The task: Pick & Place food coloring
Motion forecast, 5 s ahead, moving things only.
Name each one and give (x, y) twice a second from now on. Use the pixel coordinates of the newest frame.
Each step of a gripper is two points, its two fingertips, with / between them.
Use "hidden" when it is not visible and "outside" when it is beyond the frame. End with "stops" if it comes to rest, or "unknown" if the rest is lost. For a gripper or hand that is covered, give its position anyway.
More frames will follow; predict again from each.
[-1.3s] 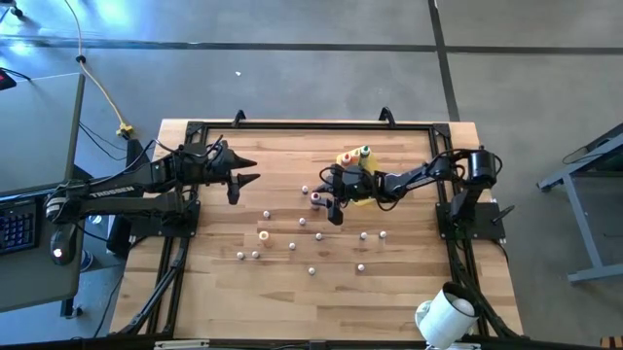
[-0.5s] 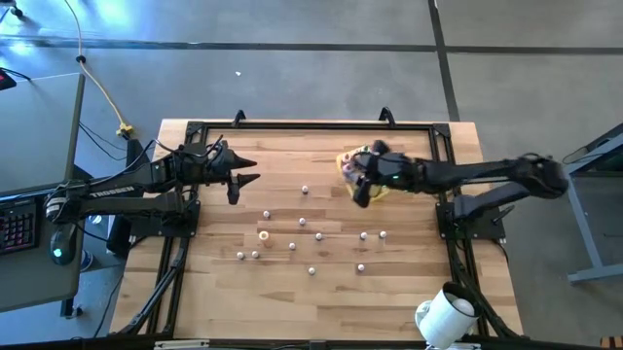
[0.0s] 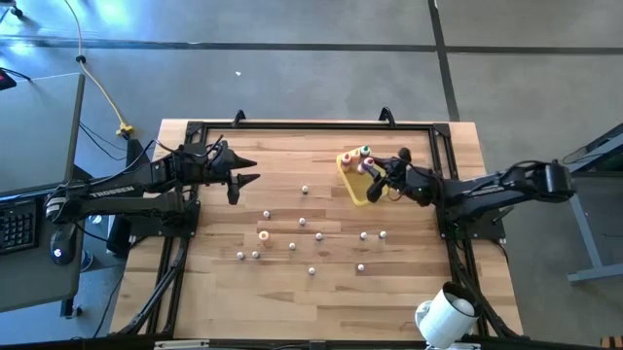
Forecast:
peach squeeze bottle: (265, 238) (265, 238) (265, 238) (265, 238) (265, 238) (265, 238) (265, 238) (265, 238) (266, 236) (270, 228) (299, 198)
robot's left gripper: (257, 163)/(260, 174) (257, 163)/(260, 174) (257, 163)/(260, 174) (257, 163)/(260, 174) (260, 174)/(261, 185) (260, 218)/(256, 230) (272, 225)/(269, 237) (269, 227)/(267, 239) (270, 226)/(269, 238) (275, 224)/(274, 232) (297, 192)/(299, 201)
robot's right gripper: (363, 164)/(368, 158) (361, 162)/(366, 157) (358, 161)/(365, 155) (361, 151)/(370, 143) (336, 192)/(339, 180) (325, 194)/(328, 182) (325, 194)/(328, 181) (325, 194)/(329, 182) (326, 194)/(329, 182) (326, 194)/(329, 181) (328, 181)/(333, 170)

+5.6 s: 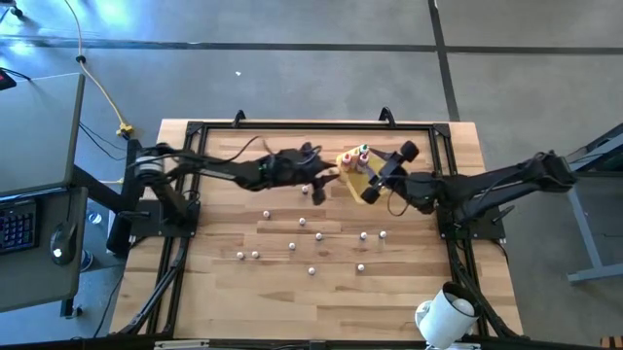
peach squeeze bottle: (338, 170) (351, 162) (352, 165) stops
robot's left gripper: (337, 166)/(340, 173) (350, 158)/(352, 165) (348, 157)/(351, 166) (350, 145)/(354, 156) (299, 142)/(301, 152) (248, 157)/(249, 162) (259, 179)/(260, 183) stops
robot's right gripper: (361, 159)/(370, 149) (365, 160)/(374, 150) (366, 160)/(374, 150) (365, 160)/(374, 150) (356, 180)/(362, 169) (340, 212)/(342, 202) (360, 224)/(362, 211) (384, 230)/(388, 219) (383, 235)/(387, 225) stops

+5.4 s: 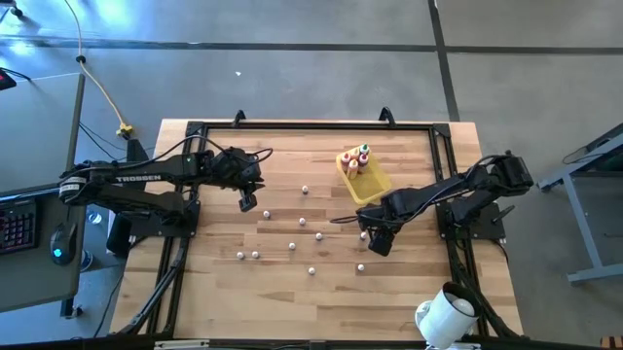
robot's right gripper: (382, 236)/(385, 230) (386, 232)/(388, 228) (377, 192)/(379, 188) (369, 172)/(371, 169) (373, 175)/(374, 172) (372, 174)/(374, 170) (372, 175)/(376, 167) (379, 171)/(383, 163) (362, 228)/(365, 220) (363, 239)/(365, 231) (364, 237)/(365, 229)

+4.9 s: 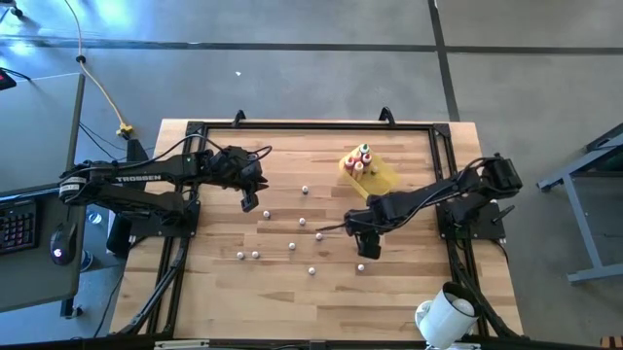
robot's left gripper: (267, 181)/(268, 185) (267, 181)/(268, 185) (267, 181)/(268, 185) (267, 180)/(268, 185) (267, 180)/(268, 185) (267, 180)/(268, 185) (267, 180)/(268, 185) (267, 180)/(268, 185) (277, 186)/(277, 190) (297, 175)/(298, 186) (302, 177)/(302, 189)
robot's right gripper: (364, 236)/(366, 228) (365, 239)/(366, 231) (363, 238)/(364, 233) (356, 228)/(356, 224) (368, 174)/(369, 170) (369, 176)/(371, 172) (369, 175)/(371, 170) (370, 173)/(373, 166) (355, 169)/(358, 160) (357, 165)/(359, 156) (367, 165)/(370, 156)

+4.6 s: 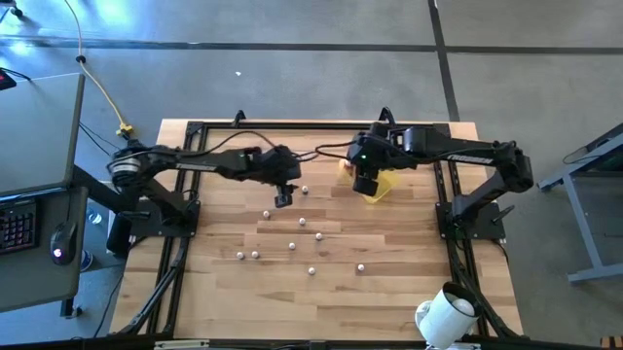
robot's left gripper: (297, 174)/(298, 186) (303, 178)/(303, 189) (306, 181)/(305, 193) (306, 183)/(306, 194) (306, 186)/(306, 191) (305, 184)/(305, 188) (327, 176)/(327, 180) (356, 176)/(355, 180) (369, 180)/(369, 184) (364, 180)/(364, 183) (361, 176)/(361, 179)
robot's right gripper: (358, 165)/(361, 156) (374, 163)/(377, 154) (386, 151)/(390, 143) (388, 164)/(392, 156) (378, 166)/(383, 159) (381, 171)/(385, 165) (396, 176)/(401, 170) (411, 152)/(420, 149) (416, 153)/(424, 150) (412, 155)/(420, 152) (410, 155)/(418, 152)

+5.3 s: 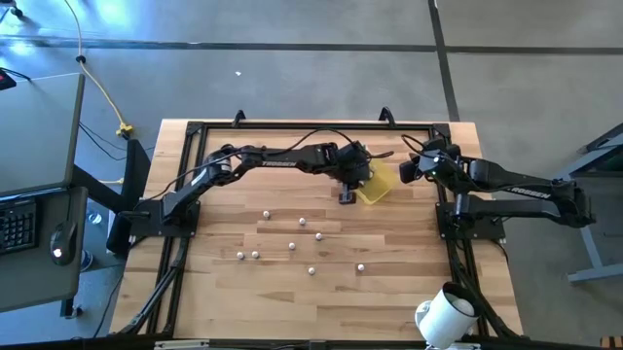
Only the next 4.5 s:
purple squeeze bottle: hidden hidden hidden (364, 166) (364, 166) (360, 168) (352, 170) stops
peach squeeze bottle: hidden hidden hidden (355, 173) (355, 173) (350, 173) (340, 171) stops
yellow plastic tray: (369, 176) (368, 177) (367, 178) (367, 178) (367, 178) (361, 179) (347, 181) stops
small white-capped bottle: hidden hidden hidden (371, 173) (371, 173) (367, 176) (356, 181) stops
small white-capped bottle: hidden hidden hidden (367, 179) (367, 179) (363, 180) (350, 183) stops
small white-capped bottle: hidden hidden (362, 190) (362, 190) (362, 190) (355, 190) (340, 190) stops
red squeeze bottle: hidden hidden hidden (348, 166) (348, 166) (344, 165) (337, 162) stops
robot's left gripper: (361, 180)/(361, 183) (361, 181)/(360, 185) (361, 177)/(360, 184) (343, 167)/(342, 174) (295, 155)/(295, 163) (263, 164)/(265, 172) (258, 189)/(259, 196) (263, 206)/(264, 213) stops
robot's right gripper: (410, 155)/(418, 152) (410, 155)/(418, 152) (410, 155)/(418, 152) (402, 164)/(409, 162) (391, 170)/(398, 167) (377, 173)/(384, 171) (364, 175)/(370, 173) (374, 164)/(380, 160) (377, 157)/(382, 153) (376, 157)/(382, 153)

